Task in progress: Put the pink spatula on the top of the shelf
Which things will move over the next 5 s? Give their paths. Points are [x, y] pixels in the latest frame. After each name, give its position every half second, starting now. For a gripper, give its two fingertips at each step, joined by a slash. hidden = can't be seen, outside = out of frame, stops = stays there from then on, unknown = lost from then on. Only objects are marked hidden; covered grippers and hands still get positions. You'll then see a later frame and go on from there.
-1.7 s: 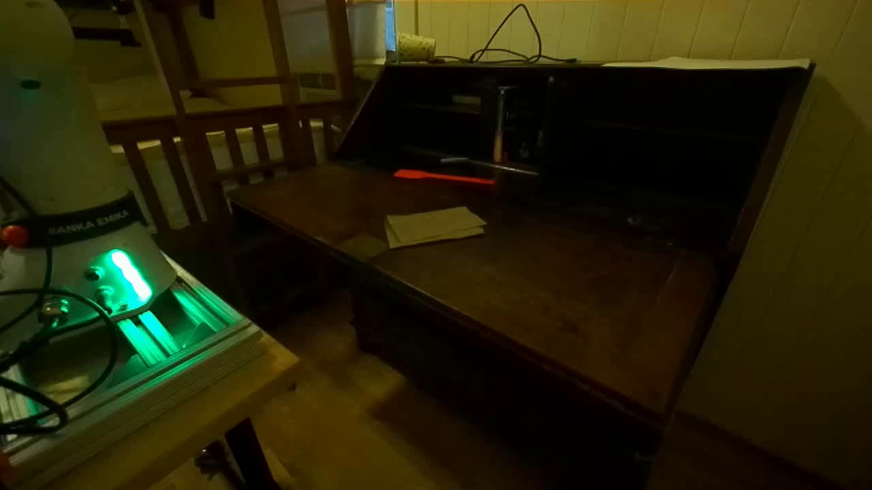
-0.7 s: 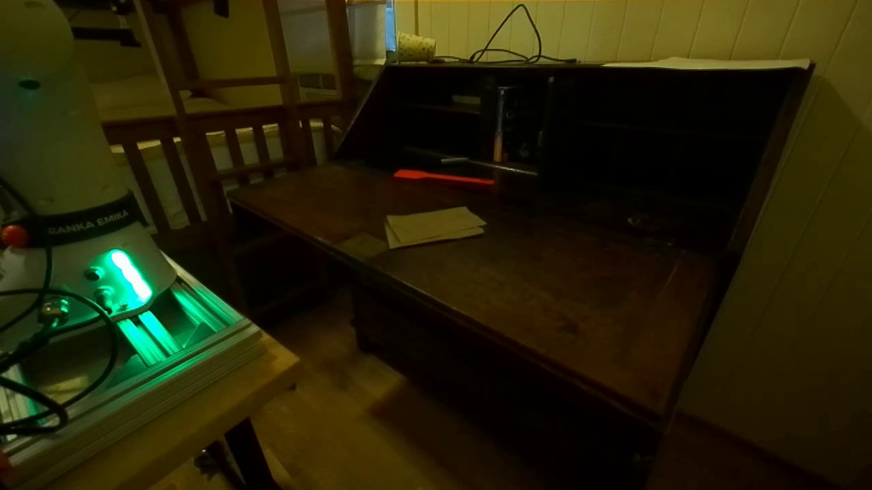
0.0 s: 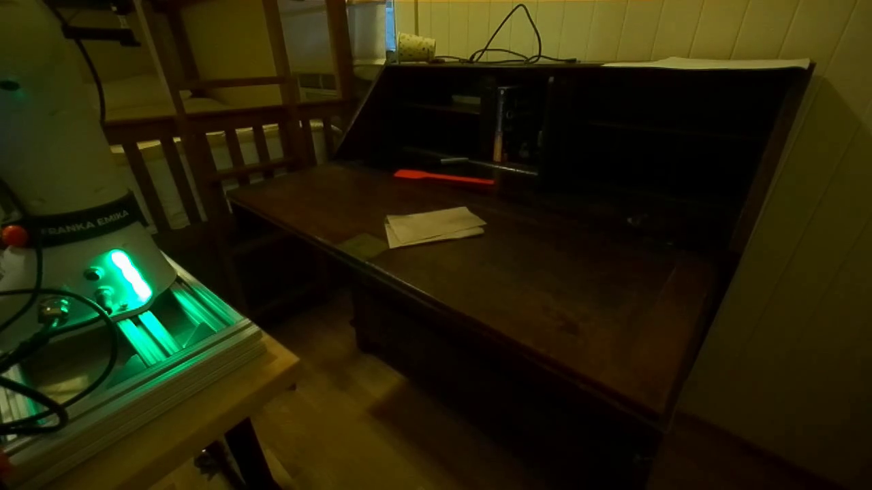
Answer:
gripper: outside outside/[318, 0] outside/[322, 0] [426, 17]/[409, 25] [436, 52]/[429, 56] [434, 53]/[429, 55] [440, 107]/[447, 105] [430, 135]/[434, 135] [430, 136]/[436, 136] [423, 169]/[435, 166] [432, 183]/[441, 177]

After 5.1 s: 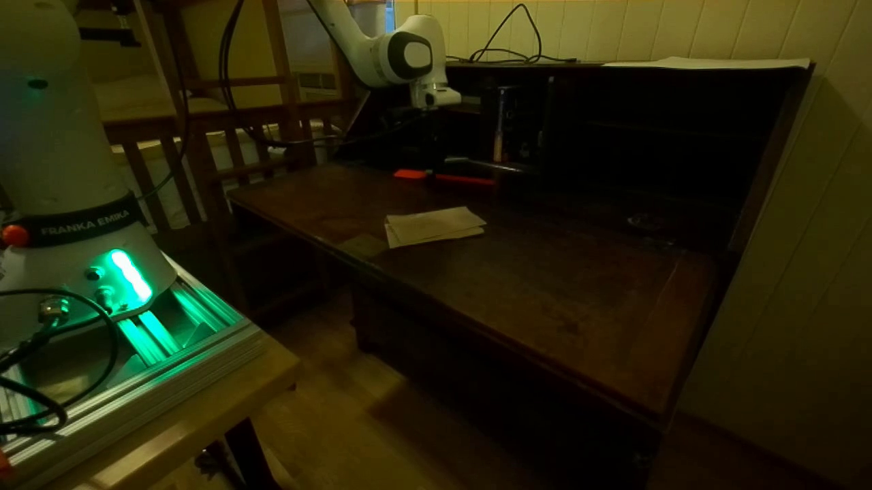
pink spatula: [441, 177] [441, 177] [442, 171] [442, 131] [445, 91] [461, 57] [478, 23] hidden hidden hidden [484, 5]
gripper: [433, 183]/[441, 176] [439, 181]/[443, 177] [440, 178]/[442, 176] [441, 136]/[440, 136] [446, 90]/[443, 91] [462, 56]/[458, 59] [477, 37]/[474, 40] outside outside outside outside

